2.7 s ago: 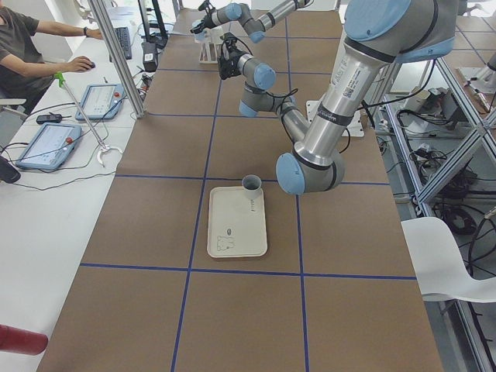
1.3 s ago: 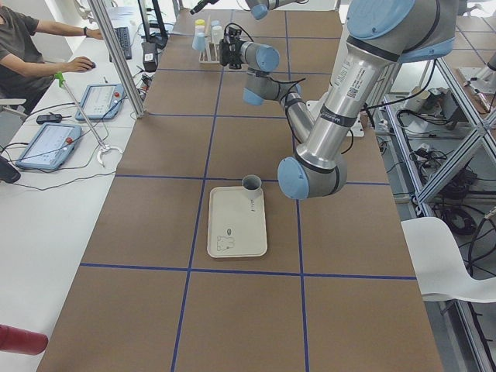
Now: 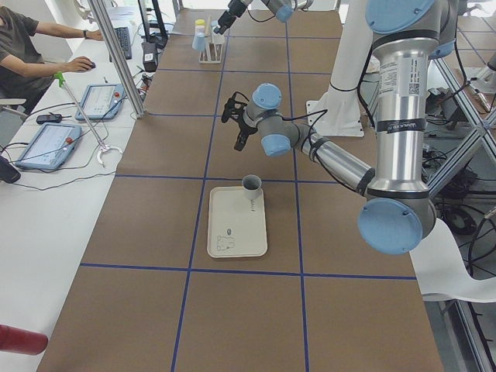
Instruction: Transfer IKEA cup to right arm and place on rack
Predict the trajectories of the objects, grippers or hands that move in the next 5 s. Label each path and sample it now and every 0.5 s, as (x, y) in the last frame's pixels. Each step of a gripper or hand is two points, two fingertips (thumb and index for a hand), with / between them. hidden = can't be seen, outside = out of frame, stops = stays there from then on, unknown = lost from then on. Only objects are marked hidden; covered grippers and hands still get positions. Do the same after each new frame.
grey cup: (252, 187) (252, 187) (252, 187) (252, 187) (252, 187) (252, 187) (252, 187) (249, 185) (236, 178) (203, 162) (185, 144)
robot's left gripper: (236, 147)/(243, 128) (241, 178)/(252, 161) (237, 190)/(248, 175) (237, 192)/(247, 177) (238, 194)/(248, 180) (239, 196)/(247, 185) (241, 195)/(246, 187) (243, 190)/(244, 189) (231, 188)/(231, 187) (201, 168)/(201, 168) (176, 145)/(177, 144)

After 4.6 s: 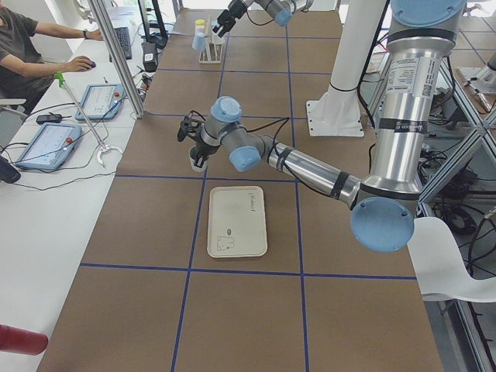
grey cup: (198, 159) (182, 141) (167, 123) (162, 103) (177, 77) (188, 65) (197, 65) (203, 63) (209, 60) (213, 58) (216, 56)
robot's left gripper: (196, 164)/(196, 163) (174, 142)/(174, 142) (164, 130)/(164, 130) (165, 112)/(165, 112) (186, 82)/(185, 82) (197, 71)/(197, 71) (205, 72)/(204, 72) (210, 70)/(210, 70) (216, 68)/(215, 68) (220, 64)/(220, 64) (223, 63)/(223, 63)
robot's right gripper: (214, 33)/(219, 38) (213, 39)/(219, 44) (212, 45)/(217, 54) (215, 46)/(220, 60) (214, 45)/(219, 60) (211, 49)/(217, 63) (210, 48)/(215, 63) stops

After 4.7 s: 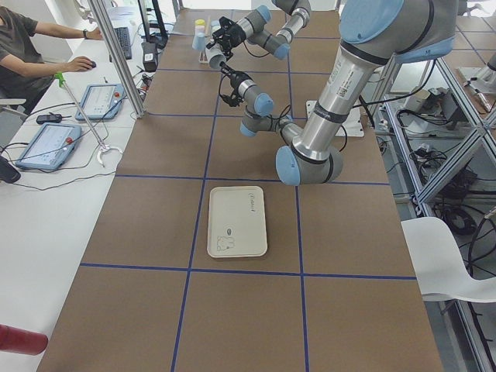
grey cup: (215, 57) (216, 56) (214, 53) (210, 49) (209, 41) (210, 28) (211, 16) (214, 21) (216, 31) (217, 35) (218, 37)
robot's left gripper: (222, 64)/(222, 63) (223, 63)/(223, 63) (224, 60)/(224, 59) (229, 64)/(220, 57) (230, 67)/(221, 55) (220, 73)/(214, 56) (215, 90)/(213, 70) (213, 104)/(214, 84) stops
robot's right gripper: (207, 49)/(213, 64) (206, 49)/(212, 63) (205, 51)/(209, 62) (201, 47)/(206, 58) (190, 31)/(195, 42) (190, 18)/(194, 23) (200, 12)/(204, 10) (206, 16)/(210, 12) (208, 24)/(211, 19) (206, 27)/(210, 21) (206, 30)/(210, 24)

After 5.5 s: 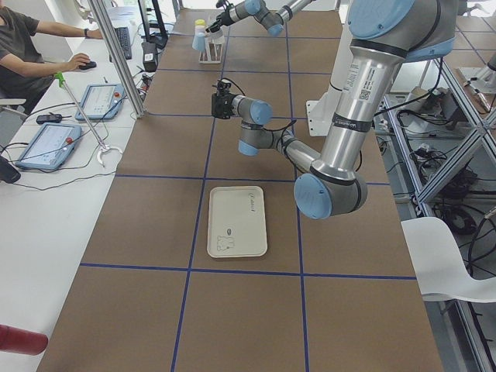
hand on the left: (84, 61)/(91, 60) (100, 44)/(107, 45) (103, 42)/(110, 43) (105, 41)/(112, 42) (105, 41)/(113, 42) (105, 41)/(113, 41) stops
hand on the right: (102, 39)/(110, 36) (109, 36)/(117, 33) (109, 36)/(118, 33) (109, 36)/(118, 33) (109, 36)/(118, 33) (109, 36)/(118, 33) (110, 36)/(118, 33) stops
robot's left gripper: (213, 107)/(214, 86) (213, 106)/(214, 85) (213, 106)/(214, 85) (210, 107)/(211, 86) (195, 119)/(200, 99) (174, 146)/(186, 129) (163, 178)/(180, 161) (152, 218)/(174, 200) (154, 258)/(176, 238) (155, 270)/(175, 248) (172, 278)/(190, 255)
robot's right gripper: (207, 32)/(210, 26) (207, 32)/(211, 26) (208, 33)/(213, 24) (209, 32)/(213, 23) (216, 23)/(219, 14) (227, 8)/outside (238, 0)/outside (247, 2)/outside (253, 4)/outside stops

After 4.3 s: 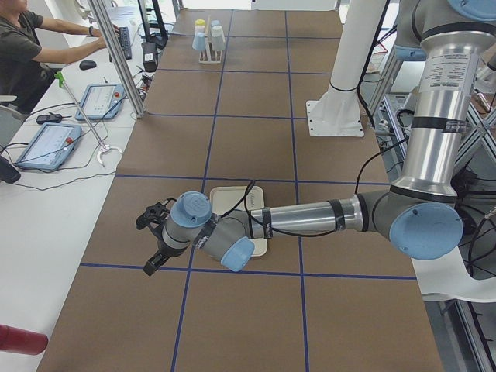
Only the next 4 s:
robot's left gripper: (153, 269)/(174, 248) (163, 272)/(182, 250) (184, 281)/(201, 259) (212, 264)/(226, 240) (218, 255)/(231, 231) (216, 259)/(229, 234) stops

